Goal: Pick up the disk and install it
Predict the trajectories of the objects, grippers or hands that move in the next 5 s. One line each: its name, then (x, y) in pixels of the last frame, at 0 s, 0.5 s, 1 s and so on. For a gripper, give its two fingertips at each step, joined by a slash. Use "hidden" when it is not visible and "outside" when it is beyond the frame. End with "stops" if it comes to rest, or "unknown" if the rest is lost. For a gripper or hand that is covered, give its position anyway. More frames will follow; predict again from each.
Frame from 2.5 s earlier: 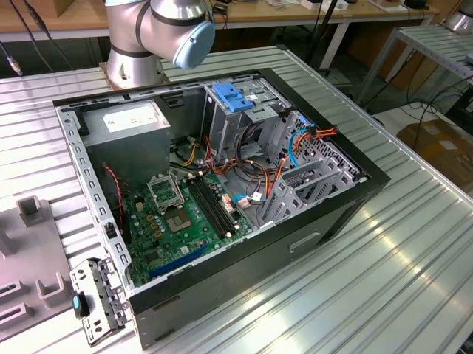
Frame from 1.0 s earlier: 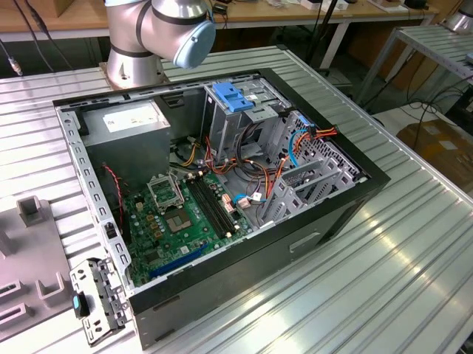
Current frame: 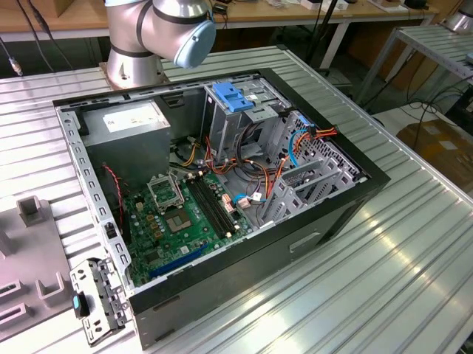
hard disk in blue caddy: hidden hidden hidden hidden (2, 88) (3, 76) (4, 67) (5, 60) (7, 55) (8, 52) (10, 50)

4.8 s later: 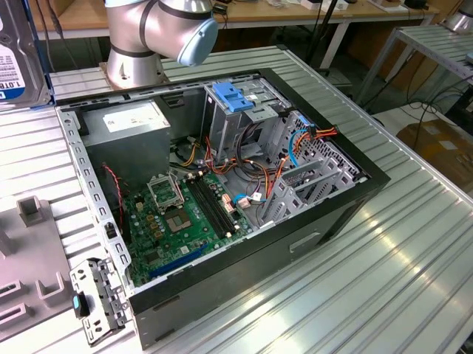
hard disk in blue caddy: (9, 50) (12, 49) (14, 48) (17, 47) (20, 46) (28, 45) (37, 44) (47, 44) (52, 44) (57, 44) (63, 44)
gripper: outside outside outside outside outside outside outside outside (5, 4)/(9, 17) (10, 5)/(14, 18) (15, 6)/(19, 19)

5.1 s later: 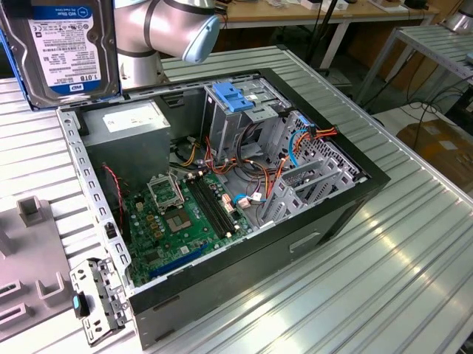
hard disk in blue caddy: (64, 44) (68, 45) (73, 47) (77, 50) (89, 51) (102, 51) (115, 51) (131, 51) (152, 49) (164, 47) (173, 46)
gripper: (16, 6)/(20, 19) (23, 8)/(28, 20) (28, 9)/(33, 22) (33, 12)/(38, 25) (38, 16)/(44, 29) (52, 18)/(58, 31) (69, 18)/(76, 30) (91, 17)/(99, 29) (117, 16)/(125, 28) (132, 16)/(141, 27) (147, 15)/(156, 27)

